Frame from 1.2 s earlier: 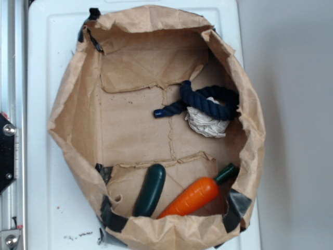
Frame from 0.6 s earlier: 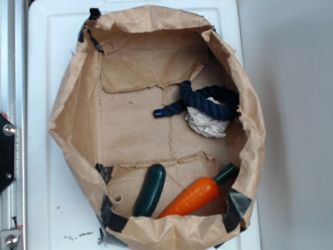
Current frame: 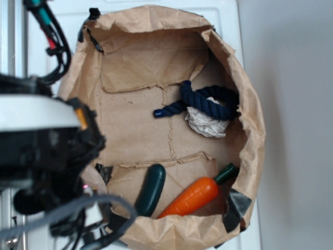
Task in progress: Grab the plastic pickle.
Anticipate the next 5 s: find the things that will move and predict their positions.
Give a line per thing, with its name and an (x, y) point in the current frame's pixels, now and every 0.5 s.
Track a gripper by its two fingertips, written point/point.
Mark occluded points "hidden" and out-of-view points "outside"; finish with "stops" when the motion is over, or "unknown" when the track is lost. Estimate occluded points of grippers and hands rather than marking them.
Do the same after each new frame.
dark green plastic pickle: (150, 192) (150, 192) hidden hidden hidden hidden hidden hidden hidden hidden (148, 131)
orange plastic carrot: (197, 194) (197, 194) (197, 194) (197, 194) (197, 194) (197, 194) (209, 181) (207, 176) (199, 178) stops
black robot gripper: (75, 141)/(73, 180) (113, 138)/(128, 171) (121, 153)/(142, 182) (129, 167)/(157, 193) (133, 177)/(165, 200) (134, 179)/(166, 203) (151, 187)/(174, 205) (150, 189)/(169, 202) (144, 177)/(160, 191) (150, 152)/(158, 171) (156, 126)/(157, 150)

